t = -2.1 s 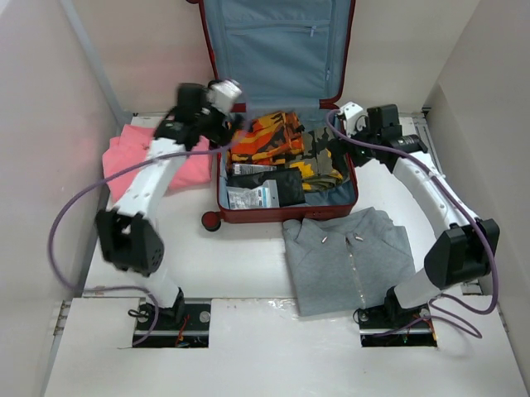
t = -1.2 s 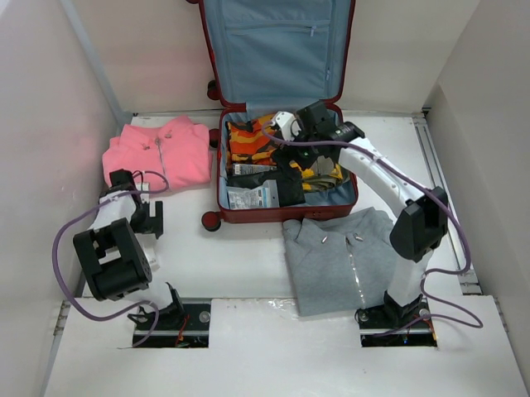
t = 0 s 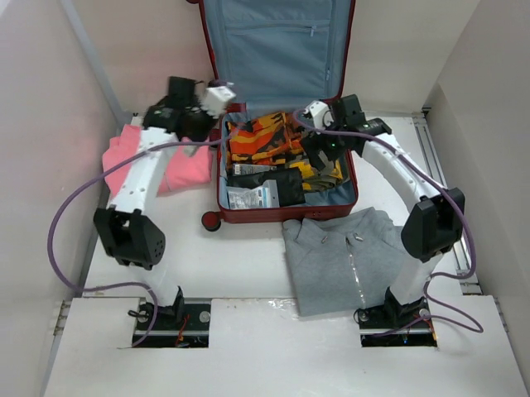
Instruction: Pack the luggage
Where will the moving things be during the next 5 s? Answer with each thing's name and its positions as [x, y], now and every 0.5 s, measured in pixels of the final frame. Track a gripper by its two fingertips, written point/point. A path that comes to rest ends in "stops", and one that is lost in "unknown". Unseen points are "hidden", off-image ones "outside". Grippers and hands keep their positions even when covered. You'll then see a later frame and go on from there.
slim white box: [194, 139] hidden hidden [267, 161] stops
robot's left gripper: [204, 134]/[207, 137] [269, 159]/[270, 163] [265, 155]/[263, 181] [253, 119]/[263, 147] [249, 139]/[264, 164] [239, 141]/[260, 161] [267, 191]/[288, 203] [262, 248]/[285, 246] [274, 275]/[296, 269] [289, 277]/[312, 268] [301, 274]/[319, 265]
robot's right gripper: [311, 164]/[330, 147] [351, 164]/[375, 150] [352, 164]/[376, 151] [344, 162]/[368, 147] [396, 186]/[423, 189] [390, 233]/[413, 244] [393, 231]/[417, 242] [394, 202]/[424, 205] [381, 217]/[412, 218] [372, 234]/[400, 237] [384, 238]/[410, 248]

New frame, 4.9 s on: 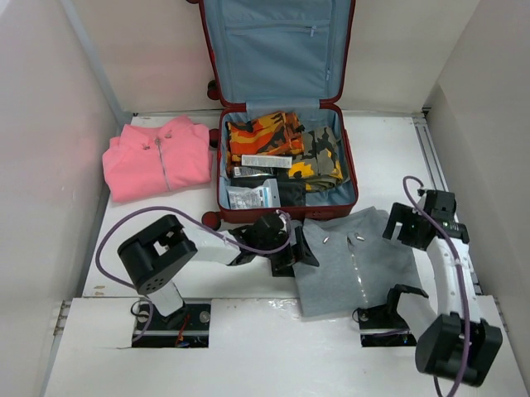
folded gray zip sweatshirt: [351, 261] [358, 260] [357, 261] [361, 258] [366, 241] [357, 186] [303, 153] [279, 151] stops
robot's left gripper: [299, 274]/[318, 264] [309, 275]/[324, 268] [314, 274]/[318, 273] [317, 267]/[321, 270] [339, 241]/[342, 247] [326, 162]/[330, 166] [247, 139]/[251, 141] [236, 150]/[240, 149] [224, 144]/[249, 143] [198, 104]/[223, 107] [223, 142]/[234, 144]
robot's right gripper: [383, 234]/[411, 244] [380, 235]/[392, 240] [380, 238]/[393, 244] [405, 207]/[424, 211] [408, 211]/[428, 215] [407, 222]/[427, 225] [405, 229]/[425, 232] [406, 229]/[427, 233] [380, 207]/[404, 204] [320, 164]/[339, 159] [320, 155]/[322, 154]

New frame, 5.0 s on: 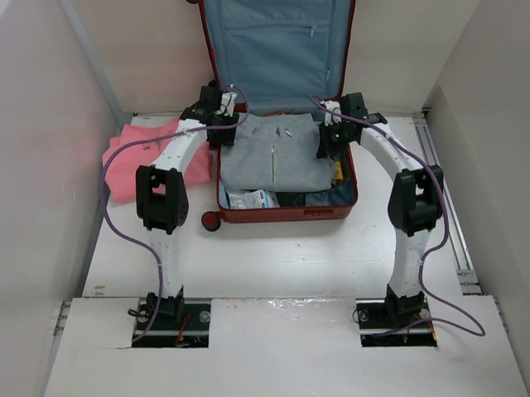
folded pink zip sweatshirt: [158, 160] [158, 160] [158, 160] [158, 160] [158, 160] [165, 160] [169, 166] [170, 166] [171, 164] [171, 161] [183, 126]
robot's left gripper: [223, 142]/[234, 144] [222, 141]/[236, 145] [156, 110]/[184, 105] [103, 160]/[128, 147] [106, 187]/[130, 172] [132, 180]/[137, 177] [140, 195]/[148, 191] [137, 198]/[153, 183] [143, 193]/[145, 190] [138, 168]/[141, 166] [151, 120]/[154, 118]
robot's right gripper: [320, 155]/[321, 155] [322, 145]/[324, 144] [326, 136]/[348, 123] [314, 129]/[336, 114] [295, 140]/[315, 122] [299, 135]/[321, 117] [310, 125]/[334, 105] [300, 134]/[322, 113] [304, 129]/[327, 107] [312, 134]/[334, 111] [315, 135]/[337, 113]

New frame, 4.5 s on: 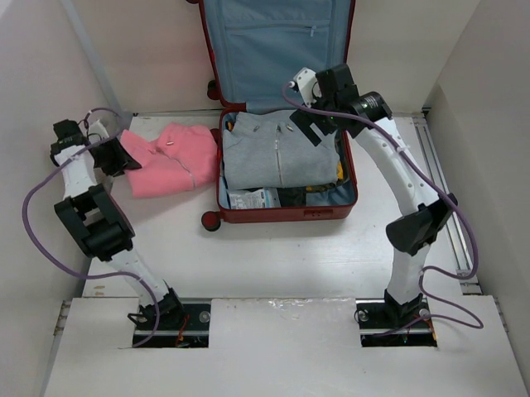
folded pink zip sweatshirt: [171, 161] [183, 125] [195, 89] [207, 53] [305, 90] [310, 127] [293, 150] [288, 154] stops
robot's left gripper: [138, 168]/[141, 166] [151, 120]/[154, 118] [151, 81]/[153, 78] [193, 25]/[193, 22] [308, 54]/[308, 52] [275, 123]/[276, 121] [250, 152]/[252, 151] [241, 169]/[243, 168] [238, 149]/[251, 149] [244, 138]/[252, 140] [248, 155]/[253, 156]
robot's right gripper: [312, 134]/[334, 111] [315, 135]/[337, 113] [312, 139]/[335, 117] [317, 139]/[343, 120] [384, 150]/[423, 142] [357, 167]/[389, 154] [330, 166]/[355, 155] [330, 154]/[348, 145] [329, 156]/[351, 143] [333, 135]/[340, 131] [324, 141]/[329, 137]

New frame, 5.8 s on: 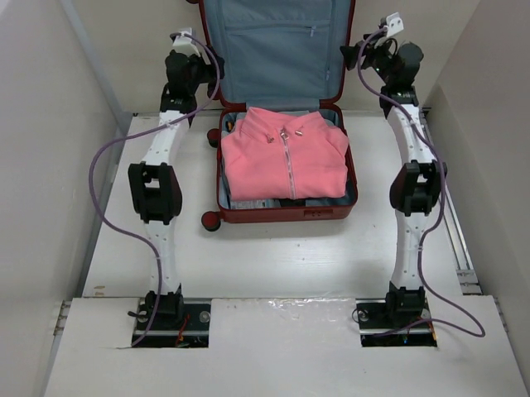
red hard-shell suitcase: [283, 114] [283, 114] [284, 114] [286, 117] [285, 138] [283, 151] [283, 151] [283, 151] [290, 151] [300, 149] [316, 140]
robot's left gripper: [200, 61]/[220, 59] [210, 49]/[213, 49] [212, 50]/[213, 51] [211, 72]/[213, 73] [185, 117]/[207, 148] [174, 114]/[202, 131] [194, 160]/[205, 187] [191, 167]/[200, 194] [200, 180]/[205, 195] [252, 197]/[254, 212] [337, 179]/[340, 211]
robot's right gripper: [341, 46]/[363, 35] [341, 43]/[346, 41] [345, 45]/[345, 45] [343, 66]/[355, 58] [426, 125]/[466, 128] [346, 148]/[375, 136] [335, 178]/[359, 164] [341, 204]/[365, 192] [342, 197]/[360, 190] [368, 171]/[385, 168] [384, 148]/[410, 141]

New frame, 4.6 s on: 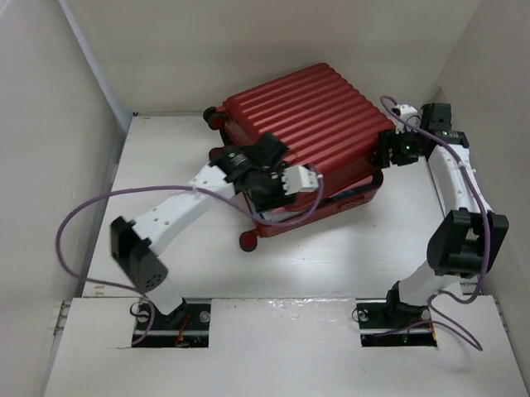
red hard-shell suitcase: [306, 148] [320, 138] [320, 138] [320, 138] [320, 138] [313, 151] [311, 167] [310, 174] [307, 175] [295, 160] [288, 147]
robot's left gripper: [271, 193]/[274, 209] [335, 175]/[339, 210] [227, 111]/[250, 136] [213, 127]/[234, 145] [228, 129]/[236, 137] [222, 148]/[231, 157] [222, 194]/[234, 204] [210, 193]/[234, 220] [206, 190]/[232, 215] [187, 173]/[207, 182] [194, 204]/[207, 211]
robot's right gripper: [372, 163]/[389, 159] [382, 148]/[408, 140] [364, 146]/[391, 135] [354, 161]/[381, 150] [350, 174]/[378, 164] [346, 193]/[377, 184] [336, 220]/[367, 213] [341, 246]/[372, 241] [340, 246]/[363, 242] [344, 212]/[365, 205] [337, 188]/[356, 182]

